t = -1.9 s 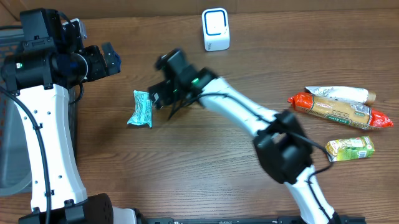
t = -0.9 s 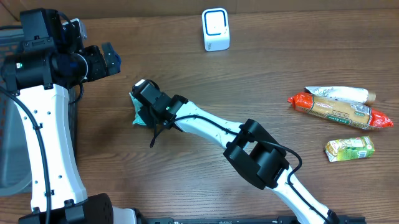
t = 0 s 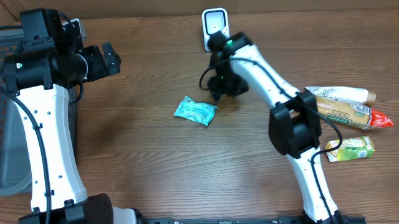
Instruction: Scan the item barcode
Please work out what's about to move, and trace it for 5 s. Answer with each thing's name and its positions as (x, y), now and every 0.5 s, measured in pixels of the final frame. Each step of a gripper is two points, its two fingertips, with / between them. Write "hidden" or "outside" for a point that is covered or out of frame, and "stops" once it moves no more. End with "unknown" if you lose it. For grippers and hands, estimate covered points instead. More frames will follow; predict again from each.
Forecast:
teal snack packet: (196, 111) (196, 111) (195, 111) (195, 102) (202, 77) (213, 49) (219, 36) hidden (226, 6) stops
robot's right gripper: (216, 101)/(234, 95) (197, 101)/(222, 97) (197, 110)/(212, 113) (200, 106)/(200, 106) (213, 69)/(213, 69) (226, 51)/(226, 51) (237, 18)/(237, 18) outside outside (230, 3)/(230, 3) (233, 6)/(233, 6)

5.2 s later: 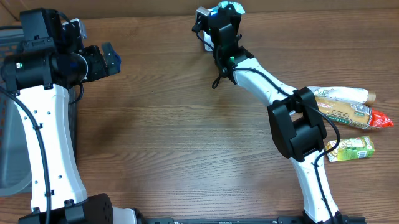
teal snack packet: (227, 9) (226, 10) (226, 10) (244, 15) (299, 40) (337, 73) (333, 66) (330, 58) stops
robot's right gripper: (232, 8)/(232, 8) (232, 9)/(232, 9) (229, 10)/(229, 10) (238, 17)/(238, 17) (331, 41)/(331, 41) (349, 82)/(355, 90) (330, 58)/(354, 74) (310, 80)/(341, 83) (312, 75)/(350, 68) (294, 116)/(331, 106) (286, 131)/(320, 122)

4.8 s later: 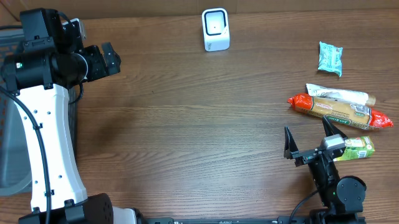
robot's left gripper: (84, 71)/(118, 60) (84, 72)/(118, 60) (84, 72)/(118, 60) (84, 71)/(118, 60) (86, 81)/(123, 72) (91, 104)/(130, 104) (99, 123)/(137, 124) (103, 128)/(139, 129) (107, 131)/(142, 133) (107, 131)/(142, 133) (111, 130)/(145, 133)

